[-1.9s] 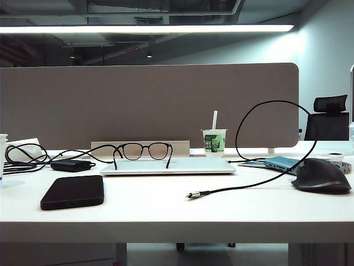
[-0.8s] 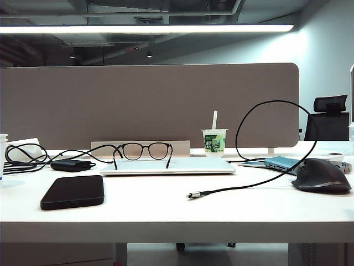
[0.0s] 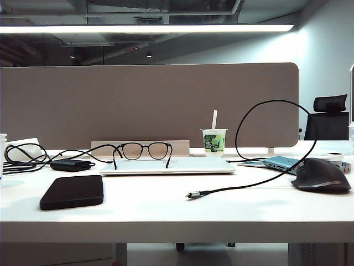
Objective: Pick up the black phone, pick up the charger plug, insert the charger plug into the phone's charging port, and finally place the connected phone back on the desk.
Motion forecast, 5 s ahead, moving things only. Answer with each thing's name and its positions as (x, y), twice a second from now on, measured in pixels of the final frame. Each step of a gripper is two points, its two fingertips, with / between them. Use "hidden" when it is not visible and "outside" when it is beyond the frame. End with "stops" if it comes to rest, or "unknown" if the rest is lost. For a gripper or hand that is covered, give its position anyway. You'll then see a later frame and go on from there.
black phone: (72, 192) (72, 192) (72, 192) (72, 192) (72, 192) (72, 192) (84, 192) (95, 191) (92, 191) (74, 182) (78, 178)
robot's left gripper: outside/(2, 9) (26, 48)/(28, 46) (30, 110)/(37, 106) (23, 161)/(64, 140) (34, 182)/(74, 160) (41, 197)/(81, 173) (57, 197)/(91, 170) (70, 196)/(101, 166) (70, 196)/(101, 165) (82, 188)/(108, 156) (86, 181)/(89, 178)
robot's right gripper: outside (194, 8)/(195, 9) (159, 72)/(161, 73) (142, 101)/(143, 102) (132, 137)/(133, 137) (116, 159)/(118, 159) (109, 186)/(111, 186) (117, 183)/(118, 183) (119, 189)/(121, 189) (103, 193)/(104, 193) (110, 185)/(112, 185)

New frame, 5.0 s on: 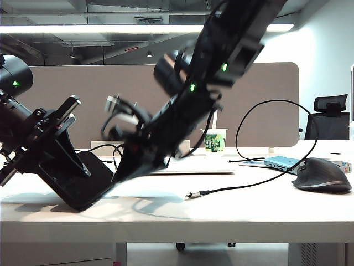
black phone: (77, 180) (93, 71) (100, 9) (113, 4) (118, 8) (119, 10) (121, 12) hidden hidden hidden hidden
robot's left gripper: (86, 181)/(89, 178) (113, 98)/(115, 94) outside outside outside outside outside outside outside outside outside
robot's right gripper: (110, 186)/(112, 186) (155, 56)/(156, 56) outside outside outside outside outside outside outside stops

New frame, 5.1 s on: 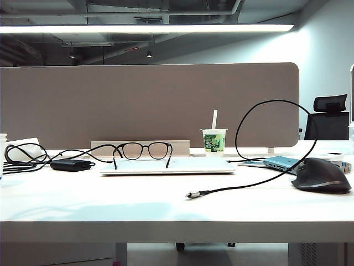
black phone: hidden (159, 2) (167, 37) (159, 79) (162, 78) (170, 70) (179, 64) (210, 34) hidden hidden hidden
robot's left gripper: outside outside (155, 41)/(156, 39) (147, 79)/(148, 78) (150, 78)/(150, 78) (161, 62)/(161, 61) (161, 60)/(161, 60) (162, 31)/(177, 25) outside outside outside
robot's right gripper: outside outside outside (188, 41)/(186, 49) (185, 79)/(183, 82) (186, 80)/(184, 81) (189, 84)/(188, 84) (210, 50)/(209, 50) outside outside outside

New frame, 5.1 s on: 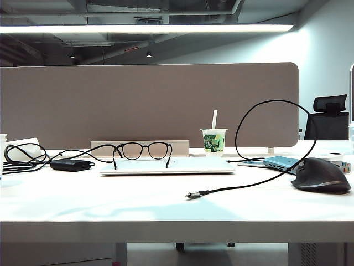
black phone: hidden hidden hidden hidden hidden hidden hidden (148, 5) (127, 17) (113, 18) (105, 16)
robot's right gripper: outside outside outside outside outside outside outside outside (230, 40)/(231, 41) (199, 77)/(201, 79) (192, 103)/(194, 104)

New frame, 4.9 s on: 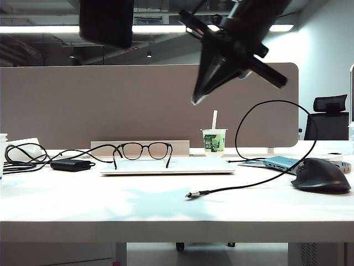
black phone: (106, 17) (101, 12) (99, 11) (97, 10) (95, 8) (95, 9) (95, 9) (95, 9) (96, 9) (107, 12) (123, 18)
silver charger plug on black cable: (197, 194) (197, 194) (197, 194) (197, 194) (197, 194) (197, 194) (199, 191) (211, 178) (208, 99) hidden hidden
robot's right gripper: (193, 103)/(195, 104) (214, 147)/(216, 148) (187, 156)/(204, 172) (173, 140)/(187, 154) (182, 174)/(198, 186) (187, 188)/(205, 200) (193, 197)/(196, 199) (211, 191)/(214, 192) (204, 98)/(207, 99) (203, 20)/(205, 22) outside

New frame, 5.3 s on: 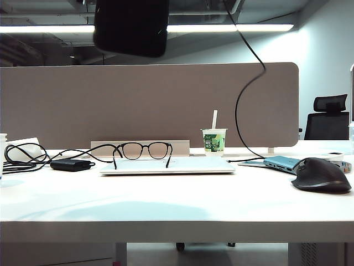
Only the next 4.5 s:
black phone: (132, 21) (137, 14) (138, 11) (141, 9) stops

